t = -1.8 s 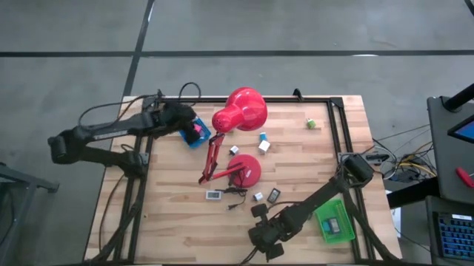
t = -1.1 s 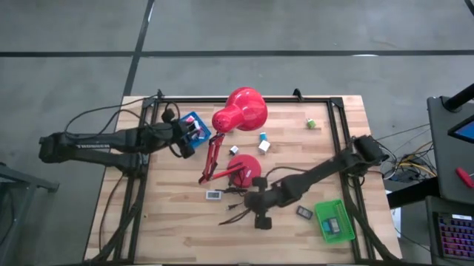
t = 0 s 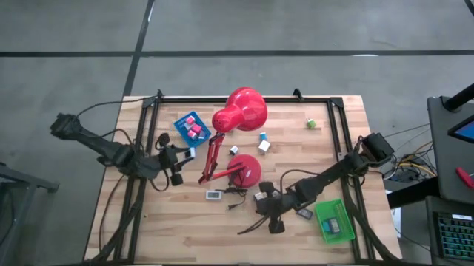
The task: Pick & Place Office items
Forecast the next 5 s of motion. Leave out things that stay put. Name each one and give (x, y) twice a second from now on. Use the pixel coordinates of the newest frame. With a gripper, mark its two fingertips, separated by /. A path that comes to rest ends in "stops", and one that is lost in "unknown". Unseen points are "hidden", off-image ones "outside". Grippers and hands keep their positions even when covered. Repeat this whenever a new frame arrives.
white charger block: (191, 153) (191, 183) (200, 207) (198, 214) (196, 218) (196, 218) (199, 219) (213, 223) (227, 227) (254, 227) (268, 220)
robot's left gripper: (191, 149)/(194, 156) (193, 180)/(193, 188) (203, 203)/(202, 211) (201, 214)/(200, 222) (200, 216)/(198, 223) (200, 215)/(198, 223) (200, 214)/(199, 222) (205, 219)/(203, 228) (231, 224)/(229, 232) (260, 225)/(257, 233) (273, 216)/(270, 223)
robot's right gripper: (256, 212)/(256, 212) (257, 222)/(257, 222) (248, 230)/(247, 230) (248, 232)/(248, 232) (248, 228)/(248, 227) (249, 231)/(245, 221) (248, 236)/(243, 220) (249, 238)/(243, 222) (258, 243)/(254, 227) (269, 244)/(266, 228) (276, 236)/(275, 221)

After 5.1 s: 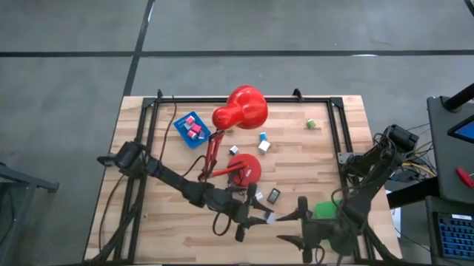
white charger block: (270, 218) (268, 224) (264, 237) (265, 235) (266, 233) (267, 231) (267, 232) (271, 233) (268, 227) stops
robot's left gripper: (273, 214)/(271, 222) (273, 222)/(270, 230) (268, 236)/(264, 243) (270, 234)/(265, 241) (271, 231)/(266, 238) (272, 228)/(268, 236) (273, 227)/(268, 235) (271, 231)/(270, 232) (265, 226)/(264, 228) (262, 229)/(260, 232) (260, 235)/(251, 247)
robot's right gripper: (277, 236)/(276, 221) (277, 226)/(278, 212) (278, 235)/(277, 220) (274, 236)/(273, 222) (271, 235)/(269, 221) (269, 236)/(266, 221) (267, 231)/(265, 223) stops

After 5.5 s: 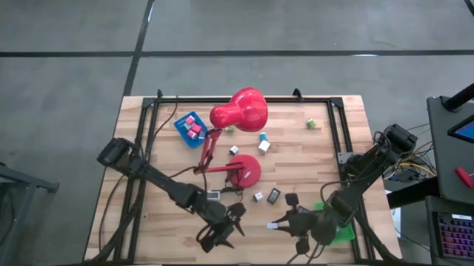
white charger block: (273, 225) (283, 223) (294, 222) (301, 221) hidden hidden hidden hidden hidden hidden hidden
robot's left gripper: (243, 237)/(233, 248) (234, 215)/(228, 228) (225, 204)/(221, 217) (208, 197)/(205, 211) (204, 196)/(202, 209) stops
robot's right gripper: (273, 227)/(273, 225) (285, 226)/(285, 224) (298, 226)/(298, 224) (312, 228)/(312, 226) (329, 234)/(330, 231) (339, 232)/(341, 230) (338, 235)/(339, 233) (336, 232)/(341, 226) (331, 226)/(336, 218) (304, 219)/(308, 207) (304, 218)/(308, 202)

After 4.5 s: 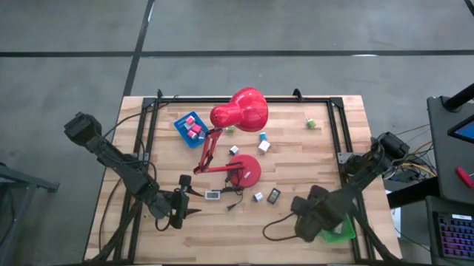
robot's right gripper: (304, 219)/(308, 207) (304, 218)/(308, 202) (304, 219)/(307, 203) (302, 218)/(305, 203) (301, 218)/(303, 211) (298, 222)/(299, 216) (291, 224)/(292, 218) (292, 221)/(293, 214) (310, 218)/(312, 212) (323, 222)/(325, 216) (334, 225)/(337, 218)

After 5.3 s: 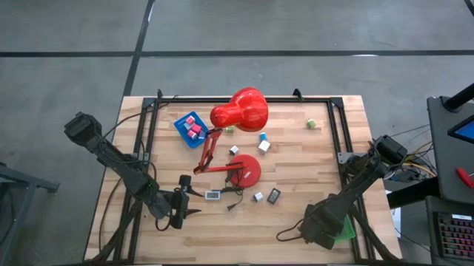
robot's left gripper: (204, 197)/(201, 210) (204, 197)/(201, 210) (204, 197)/(201, 210) (204, 197)/(201, 210) (203, 201)/(200, 214) (207, 194)/(204, 207) (204, 187)/(203, 199) (206, 188)/(204, 202) (203, 189)/(202, 202) (202, 194)/(201, 201) (202, 195)/(201, 202)
robot's right gripper: (333, 229)/(336, 223) (334, 229)/(336, 223) (332, 231)/(336, 220) (322, 223)/(325, 212) (305, 214)/(307, 202) (300, 209)/(302, 198) stops

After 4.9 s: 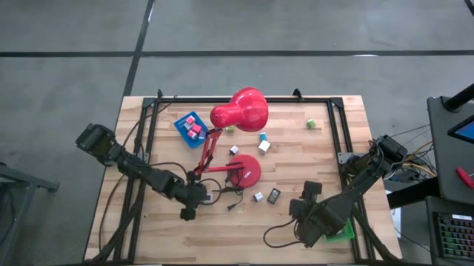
white digital thermometer: (206, 197) (202, 209) (208, 217) (214, 223) (219, 223) (224, 221) (228, 218) stops
robot's left gripper: (202, 195)/(200, 201) (203, 204)/(202, 211) (208, 213)/(206, 220) (215, 222)/(212, 230) (219, 220)/(217, 228) (223, 218)/(220, 226) (229, 216)/(226, 224) stops
robot's right gripper: (298, 210)/(300, 198) (297, 211)/(299, 200) (272, 229)/(272, 216) (260, 223)/(258, 213) (246, 227)/(244, 219) (237, 226)/(234, 218) (235, 226)/(232, 217) (233, 219)/(230, 213) stops

